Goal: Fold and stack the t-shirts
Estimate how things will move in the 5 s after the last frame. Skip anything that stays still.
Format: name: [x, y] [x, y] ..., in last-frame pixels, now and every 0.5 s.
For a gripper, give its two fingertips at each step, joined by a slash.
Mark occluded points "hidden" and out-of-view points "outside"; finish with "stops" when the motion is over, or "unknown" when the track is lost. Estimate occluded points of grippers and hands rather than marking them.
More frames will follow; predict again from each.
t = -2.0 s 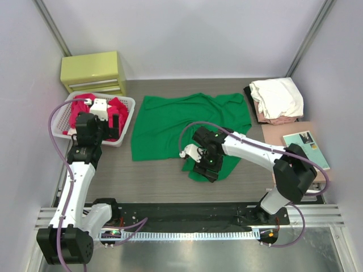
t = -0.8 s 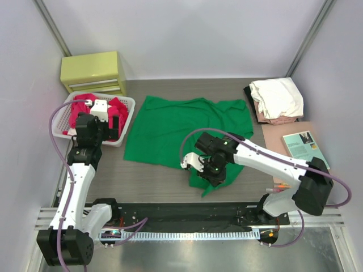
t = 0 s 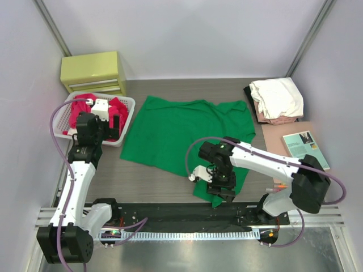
green t-shirt: [193, 144] [193, 144] [193, 144] [193, 144] [193, 144] [193, 144] [193, 144] [193, 144] [193, 143] [194, 138] [193, 126]
robot's left gripper: [93, 125]/[115, 126] [93, 125]/[115, 126] [93, 125]/[115, 127] [93, 125]/[115, 127] [92, 124]/[115, 126] [115, 121]/[134, 127] [146, 137]/[162, 144] [147, 139]/[162, 145] [147, 137]/[163, 142] [148, 136]/[164, 141] [151, 127]/[166, 131]
robot's right gripper: [229, 203]/[229, 191] [220, 205]/[219, 195] [218, 206]/[218, 204] [217, 204]/[217, 199] [212, 177]/[214, 163] [216, 150]/[226, 138] [213, 125]/[225, 117] [215, 131]/[227, 124] [213, 133]/[225, 126] [211, 123]/[223, 117] [206, 110]/[218, 104]

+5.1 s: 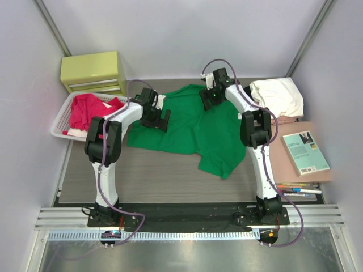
robot's left gripper: [151, 127]/[166, 131] [150, 129]/[166, 133] [144, 115]/[161, 125] [96, 108]/[119, 110] [80, 118]/[103, 114] [71, 123]/[93, 116] [73, 122]/[95, 115] [74, 123]/[95, 116] [74, 122]/[96, 116] [76, 122]/[97, 116] [78, 124]/[100, 119]
robot's right gripper: [206, 110]/[218, 104] [207, 113]/[220, 106] [205, 108]/[220, 95] [232, 148]/[248, 137] [238, 166]/[250, 153] [231, 175]/[237, 160] [227, 179]/[230, 165] [229, 187]/[231, 172] [228, 180]/[228, 179] [226, 187]/[227, 174] [220, 186]/[221, 173]

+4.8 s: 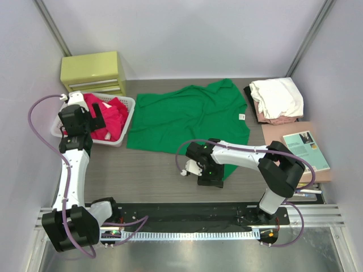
green t-shirt: [193, 125] [193, 125] [193, 125] [193, 125] [194, 125] [195, 128] [197, 131] stops
robot's left gripper: [77, 124]/[99, 118] [80, 125]/[101, 120] [81, 125]/[103, 120] [82, 124]/[104, 120] [83, 124]/[104, 120] [84, 125]/[105, 120] [86, 125]/[107, 121] [104, 129]/[122, 128] [126, 146]/[143, 152] [117, 127]/[136, 133] [110, 125]/[131, 130]
robot's right gripper: [221, 187]/[222, 175] [223, 180]/[223, 180] [236, 182]/[236, 180] [227, 185]/[228, 170] [222, 180]/[223, 170] [229, 175]/[229, 175] [245, 189]/[247, 176] [242, 167]/[248, 153] [246, 166]/[256, 154] [258, 136]/[275, 131] [265, 134]/[284, 131]

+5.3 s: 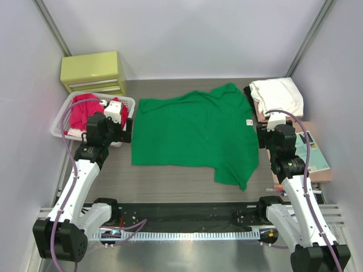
robot's left gripper: [110, 125]/[131, 129] [105, 125]/[126, 128] [97, 122]/[119, 124] [122, 116]/[141, 122] [147, 116]/[161, 114] [145, 106]/[162, 106] [141, 103]/[157, 105] [140, 105]/[156, 106] [140, 112]/[157, 113] [143, 110]/[153, 111] [141, 110]/[150, 111]
robot's right gripper: [265, 135]/[283, 133] [267, 135]/[281, 133] [266, 135]/[284, 133] [251, 129]/[271, 123] [235, 105]/[250, 100] [231, 109]/[245, 104] [230, 110]/[243, 105] [229, 110]/[242, 105] [229, 112]/[242, 107] [228, 114]/[240, 109] [227, 115]/[239, 110]

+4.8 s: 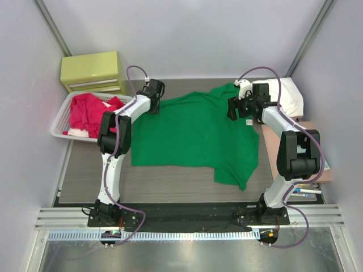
green t-shirt: [199, 133] [199, 133] [199, 133] [199, 133] [199, 133] [199, 133] [199, 133] [199, 133] [198, 142] stops
robot's left gripper: [144, 111]/[152, 112] [141, 109]/[148, 110] [140, 111]/[155, 113] [155, 107]/[171, 112] [154, 110]/[170, 115] [140, 107]/[158, 110] [146, 120]/[163, 123] [149, 125]/[166, 127] [148, 130]/[165, 130] [148, 140]/[166, 140] [146, 120]/[164, 124]
robot's right gripper: [227, 115]/[240, 110] [226, 116]/[238, 111] [226, 118]/[237, 113] [227, 124]/[235, 120] [213, 136]/[224, 128] [208, 131]/[219, 122] [226, 123]/[240, 117] [226, 125]/[239, 120] [227, 140]/[240, 135] [228, 142]/[243, 136] [231, 142]/[246, 136]

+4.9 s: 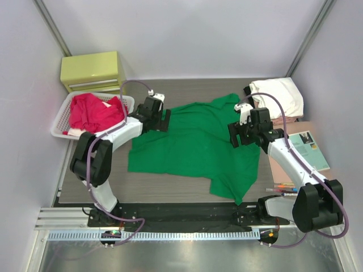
robot's left gripper: [146, 123]/[164, 126] [139, 114]/[157, 118] [134, 112]/[151, 115] [132, 103]/[151, 106] [132, 101]/[150, 105] [132, 102]/[150, 106] [132, 102]/[150, 106] [138, 105]/[156, 111] [142, 103]/[159, 109] [141, 103]/[158, 109] [128, 87]/[149, 90]
robot's right gripper: [231, 141]/[246, 135] [231, 144]/[245, 138] [230, 146]/[244, 139] [228, 112]/[244, 107] [217, 101]/[229, 100] [222, 100]/[230, 101] [224, 103]/[224, 103] [221, 106]/[231, 106] [219, 106]/[229, 105] [217, 102]/[225, 102] [216, 105]/[223, 105]

